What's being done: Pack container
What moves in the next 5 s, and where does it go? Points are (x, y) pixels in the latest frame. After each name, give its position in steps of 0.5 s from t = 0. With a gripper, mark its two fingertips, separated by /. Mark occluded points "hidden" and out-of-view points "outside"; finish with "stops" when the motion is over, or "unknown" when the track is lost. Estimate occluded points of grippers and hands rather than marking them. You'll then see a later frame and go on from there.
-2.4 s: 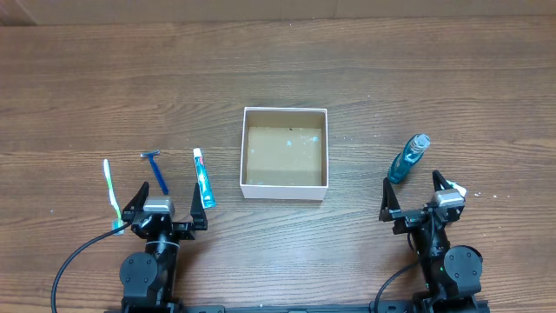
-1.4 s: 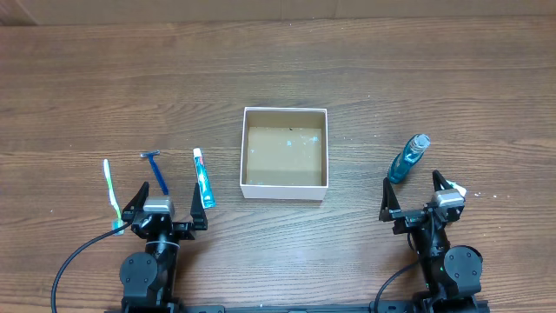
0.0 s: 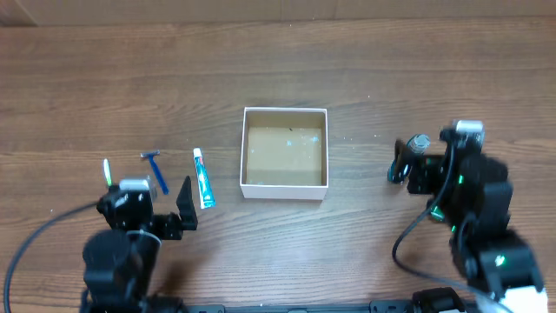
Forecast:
blue mouthwash bottle: (408, 158) (408, 158) (408, 158) (408, 158) (404, 151) (393, 134) (382, 117) (342, 116) (283, 127) (270, 130) (269, 129)
robot's left gripper: (135, 179)/(187, 180) (150, 168)/(199, 168) stops
robot's right gripper: (398, 144)/(447, 146) (420, 116)/(463, 135) (407, 135)/(447, 155) (392, 147)/(430, 161) (401, 149)/(425, 159) (404, 151)/(419, 157) (407, 151)/(422, 157) (293, 116)/(310, 114) (266, 127)/(281, 126) (260, 133)/(297, 129) (404, 67)/(460, 89)

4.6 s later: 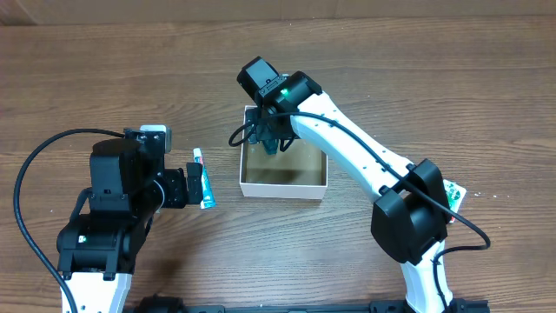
green soap packet: (447, 201) (447, 201) (447, 201) (447, 201) (445, 202) (438, 199) (427, 168) (371, 128) (311, 139) (307, 144) (306, 146)
robot's left gripper: (151, 168)/(200, 168) (151, 169)/(200, 168) (151, 168)/(200, 168) (153, 168)/(201, 168) (154, 169)/(201, 169) (154, 170)/(201, 170) (154, 169)/(201, 169) (154, 169)/(201, 169) (154, 169)/(201, 169) (154, 171)/(201, 171) (160, 184)/(205, 176)
robot's right gripper: (261, 132)/(299, 127) (471, 78)/(522, 114) (466, 168)/(501, 203) (424, 185)/(460, 209) (420, 188)/(455, 213) (427, 194)/(445, 207) (429, 184)/(446, 196) (329, 112)/(350, 113) (302, 136)/(322, 137) (304, 126)/(336, 126) (453, 126)/(491, 153)

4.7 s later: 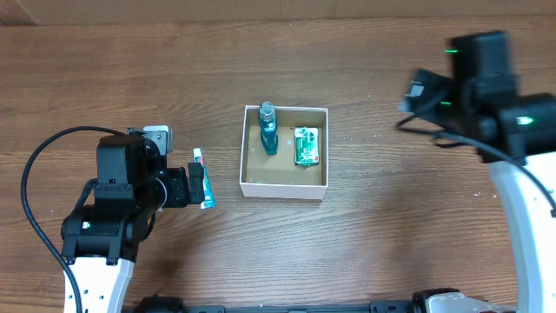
teal toothpaste tube: (203, 178) (203, 178) (201, 180) (198, 178) (235, 164) (291, 157) (281, 183) (281, 183) (281, 183) (281, 183) hidden
robot's left gripper: (154, 173)/(201, 172) (172, 185)/(214, 176) (179, 187)/(218, 179) (196, 184)/(198, 183) (235, 115)/(237, 115) (286, 151)/(294, 158) (160, 131)/(216, 132) (131, 193)/(168, 171) (143, 188)/(176, 171) (160, 186)/(161, 185) (282, 136)/(283, 137)
robot's right gripper: (404, 91)/(447, 108) (442, 143)/(478, 168) stops

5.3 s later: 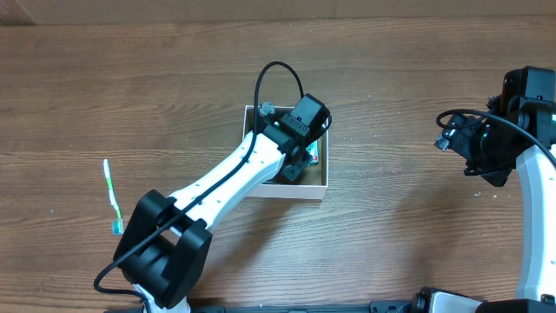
green and white toothbrush: (113, 197) hidden (113, 197) (112, 198) (174, 147) (233, 125) (261, 146) (284, 163) stops
robot's left gripper: (280, 154)/(284, 158) (153, 131)/(188, 129) (87, 216)/(117, 188) (110, 207)/(118, 200) (130, 180)/(131, 179) (287, 148)/(288, 149) (254, 125)/(278, 138) (123, 124)/(170, 110) (115, 180)/(171, 175) (132, 229)/(182, 220) (134, 236)/(183, 226)
robot's right gripper: (438, 144)/(475, 168) (437, 144)/(475, 168) (437, 144)/(475, 168) (437, 144)/(475, 168) (437, 144)/(475, 168) (438, 143)/(475, 167) (437, 142)/(474, 166) (373, 81)/(419, 91) (404, 147)/(452, 159) (404, 170)/(451, 182) (415, 170)/(463, 176)

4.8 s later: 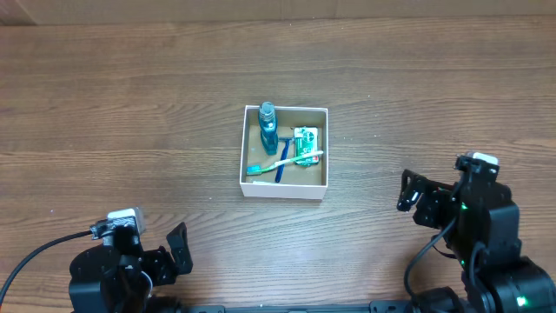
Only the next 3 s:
robot's left gripper: (133, 235)/(183, 226) (134, 235)/(183, 226) (134, 235)/(183, 226) (133, 236)/(183, 226) (128, 220)/(179, 213) (134, 179)/(185, 180) (141, 184)/(188, 184)
robot's right gripper: (406, 174)/(453, 186) (403, 167)/(448, 165) (389, 177)/(434, 173) stops

